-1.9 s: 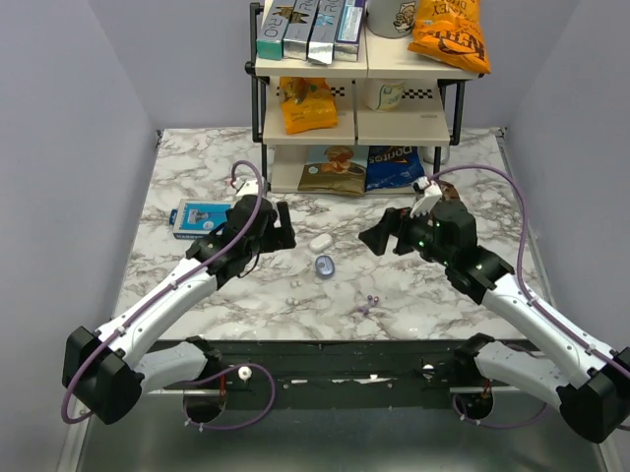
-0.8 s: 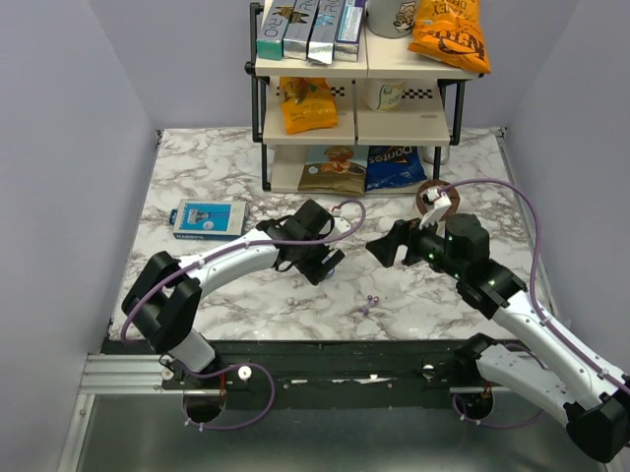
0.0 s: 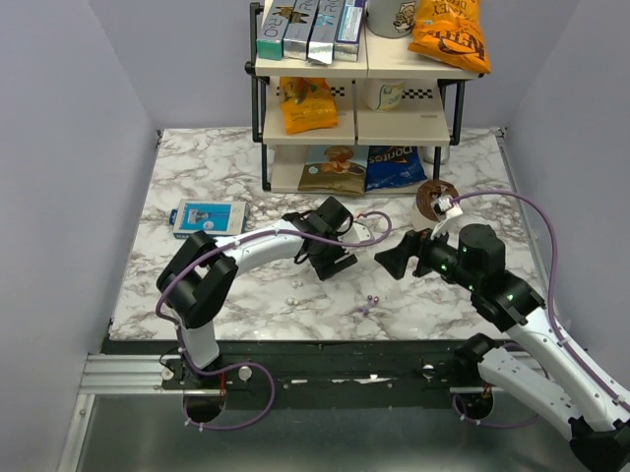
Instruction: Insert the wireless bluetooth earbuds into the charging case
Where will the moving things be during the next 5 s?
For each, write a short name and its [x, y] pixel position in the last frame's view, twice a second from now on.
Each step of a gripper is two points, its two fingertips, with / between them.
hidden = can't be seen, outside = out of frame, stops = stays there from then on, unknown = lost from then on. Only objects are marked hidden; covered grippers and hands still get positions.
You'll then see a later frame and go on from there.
robot's left gripper: [323, 255]/[333, 276] [324, 260]/[332, 278] [327, 260]/[339, 275] [324, 256]/[344, 270] [326, 260]/[345, 276] [329, 263]/[342, 275] [327, 245]/[343, 258] [340, 263]/[353, 281] [348, 265]/[359, 285] [349, 269]/[360, 291] [343, 270]/[355, 292]
robot's right gripper: [377, 254]/[401, 245] [378, 255]/[402, 246] [380, 254]/[404, 246] [383, 254]/[407, 246] [384, 256]/[409, 249] [385, 255]/[409, 249] [391, 241]/[417, 239] [364, 263]/[386, 255] [348, 276]/[367, 263] [348, 272]/[368, 260] [350, 268]/[371, 257]

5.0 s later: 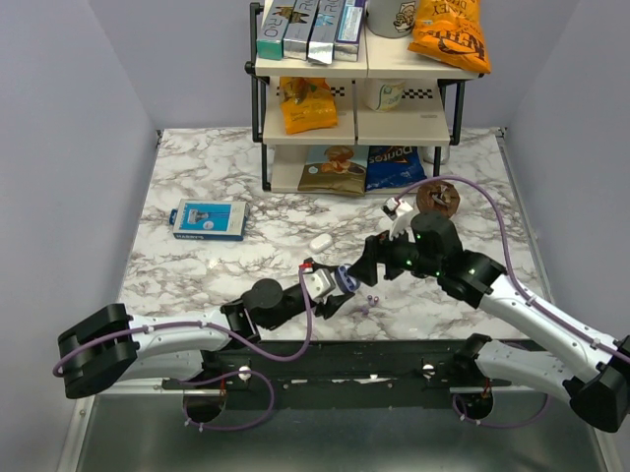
lavender charging case: [346, 278] [346, 276] [345, 275] [345, 273] [350, 266] [363, 261] [362, 262] [356, 271] [350, 279] stops
robot's left gripper: [343, 270]/[355, 291] [340, 269]/[352, 290] [340, 268]/[352, 289] [338, 267]/[351, 287] [337, 259]/[356, 287] [325, 254]/[350, 277] [339, 251]/[350, 275] [346, 266]/[349, 291] [353, 279]/[354, 302] [357, 289]/[357, 300] [357, 289]/[357, 299]
robot's right gripper: [350, 268]/[371, 257] [351, 269]/[370, 256] [348, 271]/[362, 263] [349, 269]/[353, 266] [353, 265]/[357, 262] [369, 254]/[372, 250] [369, 255]/[372, 250] [357, 266]/[359, 261] [353, 275]/[354, 269] stops

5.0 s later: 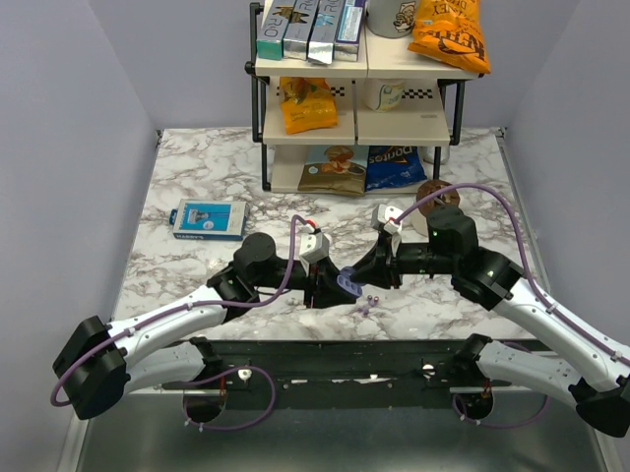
lavender charging case: [350, 280] [345, 274] [331, 276] [324, 280] [322, 283] [322, 284] [321, 284] [321, 284] [322, 287] [321, 286] [319, 275]
purple earbud: [364, 310] [364, 310] [364, 310] [364, 310] hidden hidden hidden hidden hidden [361, 284] [371, 276]
robot's left gripper: [357, 290]/[357, 299] [355, 282]/[356, 291] [336, 283]/[339, 292] [331, 287]/[335, 295] [330, 288]/[334, 297] [330, 289]/[334, 297] [330, 290]/[334, 298] [329, 290]/[333, 298] [329, 293]/[333, 301] [329, 293]/[333, 301] [328, 282]/[332, 290]
robot's right gripper: [351, 276]/[352, 270] [355, 273]/[366, 246] [374, 277]/[379, 275] [365, 301]/[374, 297] [361, 311]/[371, 305] [359, 309]/[368, 304] [358, 310]/[366, 305] [359, 310]/[365, 307] [361, 308]/[363, 307] [363, 303]/[363, 303] [374, 272]/[374, 272]

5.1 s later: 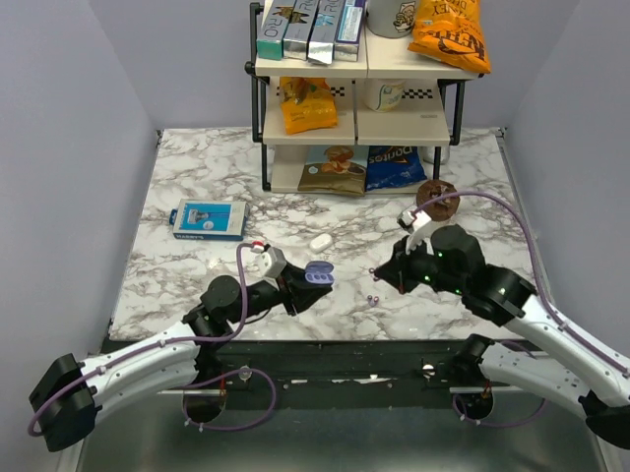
lavender charging case: [319, 272] [337, 280] [338, 273] [330, 251] [321, 231] [322, 226] [338, 245] [346, 263] [343, 276] stops
purple earbud: [373, 274] [378, 284] [372, 285] [369, 271] [363, 250] [359, 237] [367, 257] [367, 276] [359, 287] [354, 293] [351, 288]
robot's left gripper: [328, 279]/[332, 287] [349, 289]/[350, 299] [345, 279]/[347, 289] [338, 258]/[342, 268] [327, 225]/[335, 233] [323, 218]/[332, 226] [344, 239]/[347, 249] [351, 275]/[349, 282] [346, 287]/[345, 296] stops
robot's right gripper: [376, 271]/[376, 271] [381, 284]/[381, 284] [376, 282]/[376, 282] [371, 274]/[371, 274] [365, 236]/[365, 236] [362, 229]/[362, 229] [372, 267]/[372, 267] [370, 273]/[370, 273] [362, 282]/[362, 282] [356, 293]/[356, 293] [353, 285]/[353, 285]

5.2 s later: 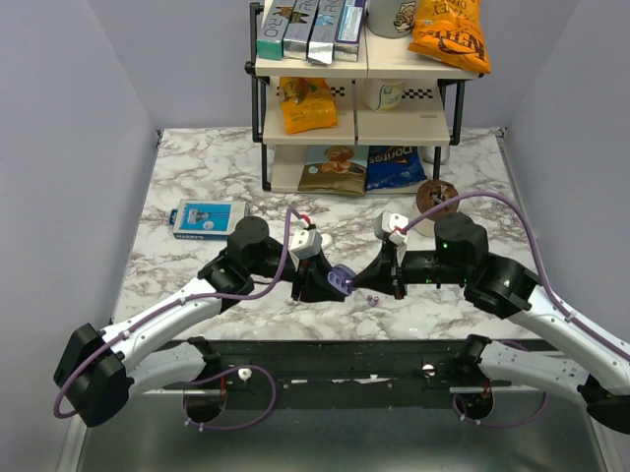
lavender charging case: [342, 278] [342, 278] [342, 279] [342, 278] [339, 277] [336, 281] [335, 286] [333, 287] [334, 289] [332, 289] [328, 288]
purple earbud: [349, 285] [348, 286] [347, 287] [346, 286] [344, 286] [341, 290] [340, 294] [338, 294] [339, 296] [337, 296] [334, 295]
purple earbud: [373, 300] [373, 300] [373, 300] [373, 300] hidden [373, 300] hidden [373, 300] [373, 300] [367, 290] [356, 272]
robot's right gripper: [352, 281]/[352, 281] [351, 283]/[351, 283] [350, 284]/[350, 284] [348, 287]/[348, 284] [368, 274]/[375, 257] [375, 298]/[381, 295] [368, 298]/[383, 295] [372, 297]/[384, 296] [371, 296]/[375, 296] [371, 292]/[373, 292] [357, 264]/[359, 263]

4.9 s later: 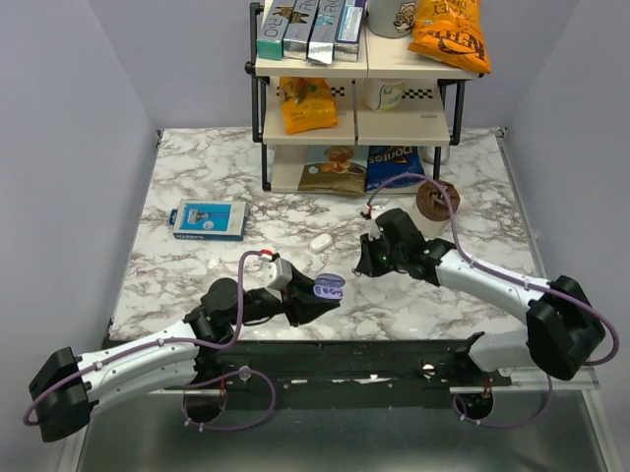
robot's right gripper: [359, 268]/[361, 268] [360, 273]/[362, 270] [355, 276]/[362, 267] [357, 274]/[367, 261] [360, 272]/[370, 269] [361, 280]/[370, 283] [359, 281]/[367, 283] [358, 280]/[368, 283] [362, 277]/[371, 281] [360, 275]/[368, 278] [358, 273]/[365, 275]

